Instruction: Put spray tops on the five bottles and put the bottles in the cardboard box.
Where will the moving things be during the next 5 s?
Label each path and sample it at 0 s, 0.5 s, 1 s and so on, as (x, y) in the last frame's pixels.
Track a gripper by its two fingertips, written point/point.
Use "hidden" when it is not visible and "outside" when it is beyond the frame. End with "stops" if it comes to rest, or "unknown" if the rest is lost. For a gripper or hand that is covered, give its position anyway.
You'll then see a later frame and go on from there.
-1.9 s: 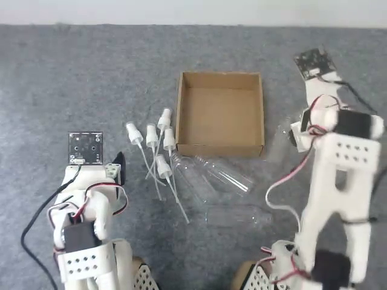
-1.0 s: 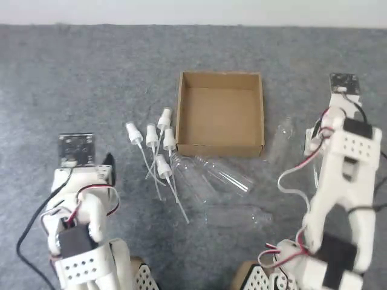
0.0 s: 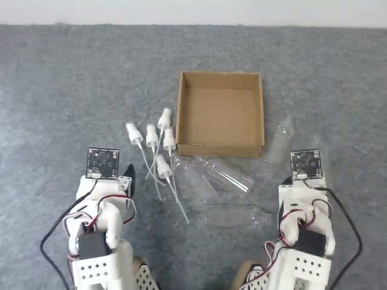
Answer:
left gripper: (127, 166)/(131, 164) (129, 174)/(133, 172) (131, 182)/(135, 181) stops
right gripper: (290, 177)/(305, 174) (288, 188)/(303, 185) (285, 200)/(301, 195) (285, 200)/(301, 195) (285, 200)/(301, 195) (285, 200)/(301, 195) (285, 200)/(301, 195) (285, 200)/(301, 195) (285, 200)/(301, 195) (285, 200)/(301, 195) (287, 194)/(302, 190)

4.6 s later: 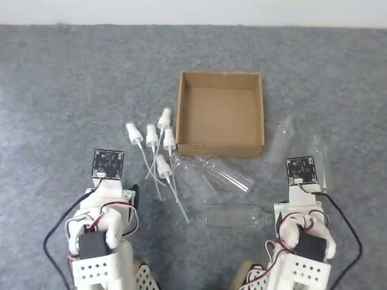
white spray top with tube: (141, 146) (141, 146) (141, 146) (141, 146) (141, 146) (141, 146) (141, 146) (141, 146) (141, 146) (135, 146) (126, 147)
left gripper: (132, 185)/(136, 184) (132, 185)/(137, 183) (133, 185)/(137, 183) (134, 184)/(138, 183) (134, 184)/(138, 183) (124, 167)/(131, 166) (114, 150)/(124, 148) (104, 133)/(117, 131) (109, 131)/(127, 127) (114, 130)/(130, 126) (118, 129)/(128, 127)
right gripper: (285, 200)/(301, 195) (288, 193)/(303, 189) (290, 185)/(305, 182) (320, 143)/(332, 144) (314, 148)/(331, 145) (310, 154)/(330, 149) (306, 159)/(330, 152) (302, 165)/(330, 156) (307, 170)/(332, 159) stops

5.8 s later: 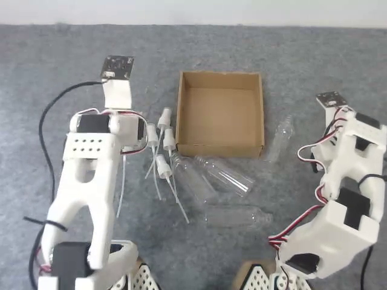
clear plastic bottle: hidden hidden hidden hidden hidden hidden hidden (179, 156) (176, 152) (178, 150) (185, 150)
white spray top with tube: (125, 158) (125, 161) (125, 161) (116, 127) (93, 79) (105, 71) (128, 93) (147, 112) (153, 119) (161, 122) (168, 123)
left gripper: (122, 137)/(131, 137) (122, 140)/(132, 141) (122, 140)/(132, 141) (109, 93)/(119, 91) (75, 41)/(88, 37) (87, 39)/(99, 33) (111, 66)/(124, 59) (132, 90)/(145, 83) (139, 97)/(152, 92) (151, 98)/(164, 95) (160, 97)/(172, 98)
right gripper: (315, 172)/(337, 165) (316, 175)/(336, 168) (316, 168)/(336, 161) (264, 153)/(287, 143) (179, 159)/(203, 140) (162, 160)/(185, 139) (163, 156)/(186, 135) (162, 153)/(185, 132) (151, 151)/(175, 128) (153, 151)/(175, 126) (161, 153)/(181, 126)

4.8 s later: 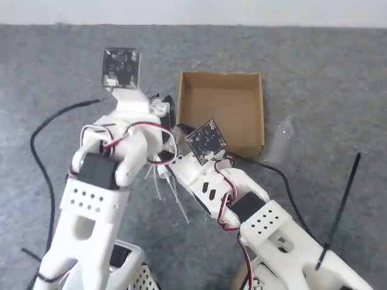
clear plastic bottle: (182, 150) (187, 149) (188, 148) (188, 148) (189, 149) (196, 122) (197, 103) (193, 101) (193, 96) (197, 86) (199, 79)
white spray top with tube: (166, 123) (171, 123) (173, 124) (174, 126) (175, 129) (186, 96) (189, 75) (187, 74) (188, 71) (193, 62) (197, 55)
left gripper: (157, 95)/(169, 95) (161, 96)/(177, 98) (147, 86)/(169, 88) (125, 77)/(148, 77) (123, 82)/(146, 82) (144, 117)/(164, 120) (163, 138)/(182, 143) (164, 139)/(183, 143) (158, 140)/(177, 143) (139, 141)/(159, 142) (124, 142)/(145, 141)
right gripper: (157, 150)/(178, 124) (163, 152)/(183, 125) (163, 146)/(184, 123) (161, 142)/(185, 124) (162, 144)/(187, 126) (171, 112)/(199, 97) (173, 90)/(203, 78) (171, 90)/(201, 78) (172, 84)/(201, 74) (179, 72)/(205, 65) (184, 63)/(207, 59)

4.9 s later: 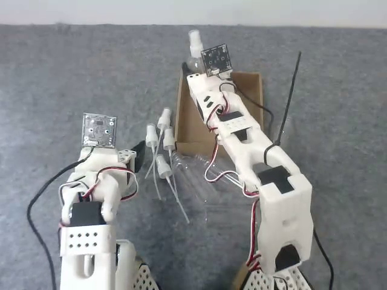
right gripper: (184, 62)/(207, 58) (184, 66)/(207, 62) (188, 65)/(213, 62) (184, 67)/(210, 62) (182, 71)/(209, 64) (182, 72)/(219, 59) (180, 52)/(221, 38) (213, 55)/(257, 43) (265, 100)/(303, 93) (268, 122)/(301, 119) (275, 141)/(303, 139)

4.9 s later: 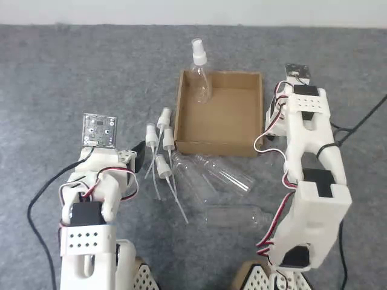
clear plastic bottle: (281, 141) hidden hidden hidden hidden hidden hidden hidden (325, 155) hidden hidden
white spray top with tube: (154, 150) (154, 150) (154, 150) (154, 150) (148, 153) (130, 155) (127, 156) (126, 162) (126, 163) (125, 158) (104, 101)
left gripper: (124, 142)/(145, 141) (120, 143)/(140, 143) (128, 132)/(149, 133) (132, 128)/(151, 129) (138, 134)/(152, 134) (131, 135)/(141, 137) (126, 135)/(137, 137) (126, 140)/(137, 142) (126, 141)/(137, 143) (123, 135)/(133, 136) (89, 77)/(106, 72)
right gripper: (270, 140)/(300, 139) (292, 147)/(317, 141) (310, 163)/(331, 148) (312, 166)/(333, 150) (312, 166)/(333, 150) (315, 167)/(334, 153) (316, 164)/(336, 156) (317, 165)/(337, 159) (312, 157)/(332, 152) (312, 142)/(334, 136) (220, 145)/(243, 129)

